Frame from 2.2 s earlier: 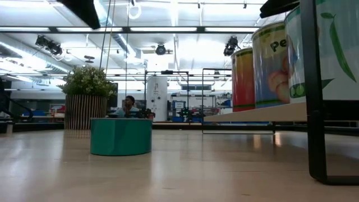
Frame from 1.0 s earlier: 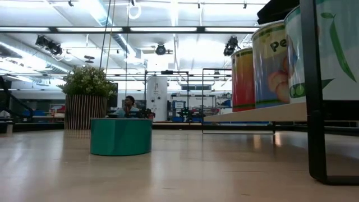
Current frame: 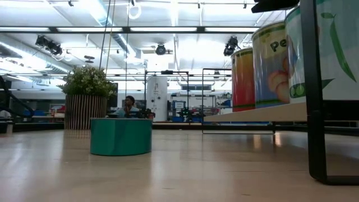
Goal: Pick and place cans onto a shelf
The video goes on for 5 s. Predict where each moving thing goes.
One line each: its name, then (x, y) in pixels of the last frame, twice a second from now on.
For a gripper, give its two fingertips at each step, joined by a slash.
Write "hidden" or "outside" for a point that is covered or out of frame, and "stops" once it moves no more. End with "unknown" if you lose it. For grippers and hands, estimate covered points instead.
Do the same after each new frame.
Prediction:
green can with cartoon label: hidden hidden (0, 108) (102, 84) (178, 71) (213, 74) (218, 80) (221, 85) (224, 92) (228, 92) (233, 91)
robot's left gripper: outside outside outside (102, 85)/(99, 86) (189, 70)/(193, 63) (222, 72)/(228, 61) (221, 87)/(227, 80) (223, 90)/(227, 86) (222, 88)/(226, 86) (215, 93)/(215, 89) (211, 97)/(202, 93)
robot's right gripper: outside/(254, 10) outside/(254, 10) outside/(254, 10) (253, 14)/(252, 22) (247, 26)/(248, 30) (248, 24)/(249, 30) (246, 28)/(247, 34) stops

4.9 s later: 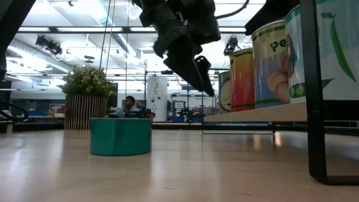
short teal can: (121, 136) (121, 136) (121, 136) (121, 136) (122, 136) (123, 136) (143, 130) (164, 124) (185, 103) (214, 87) (222, 97)
robot's left gripper: (213, 95)/(204, 91) (223, 89)/(214, 85) (200, 93)/(192, 90) (154, 96)/(139, 76) (93, 108)/(61, 103) (119, 126)/(104, 135) (129, 133)/(120, 147) (165, 123)/(162, 135) (185, 103)/(183, 107) (215, 89)/(216, 91) (224, 99)/(225, 102)

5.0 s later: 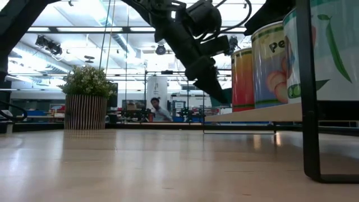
short teal can: (222, 97) (221, 99) (220, 102) (220, 103) (225, 106) stops
white mixed vegetable can: (330, 49) (328, 50) (323, 53) (319, 54) stops
robot's left gripper: (224, 100)/(224, 103) (223, 101)/(225, 105) (219, 102)/(221, 108) (219, 101)/(221, 107) (221, 101)/(223, 107) (214, 100)/(215, 110) (214, 87)/(216, 94) (215, 94)/(218, 100) (210, 99)/(214, 105) (210, 99)/(215, 105) (204, 98)/(208, 104)
robot's right gripper: (247, 27)/(246, 34) (246, 25)/(245, 33) (245, 24)/(245, 33) (245, 24)/(245, 33) (245, 24)/(245, 33) (245, 24)/(245, 33) (245, 38)/(245, 45) (262, 65)/(265, 71) (270, 88)/(272, 94) (257, 89)/(259, 95) (247, 84)/(249, 92)

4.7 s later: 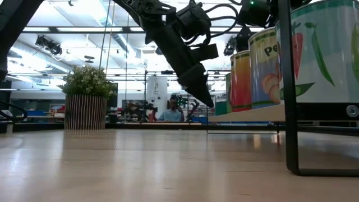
green can with cartoon label: (240, 92) (234, 92) stops
robot's left gripper: (209, 100)/(214, 106) (202, 100)/(204, 104) (190, 89)/(193, 92) (169, 63)/(174, 58) (142, 52)/(149, 43) (126, 49)/(128, 35) (107, 26)/(102, 8) (86, 12)/outside (85, 30)/outside (85, 30)/outside (82, 28)/outside
robot's right gripper: (252, 87)/(255, 95) (250, 78)/(252, 84) (253, 54)/(256, 62) (257, 47)/(258, 59) (265, 44)/(266, 58) (269, 41)/(268, 56) (271, 35)/(268, 55) stops

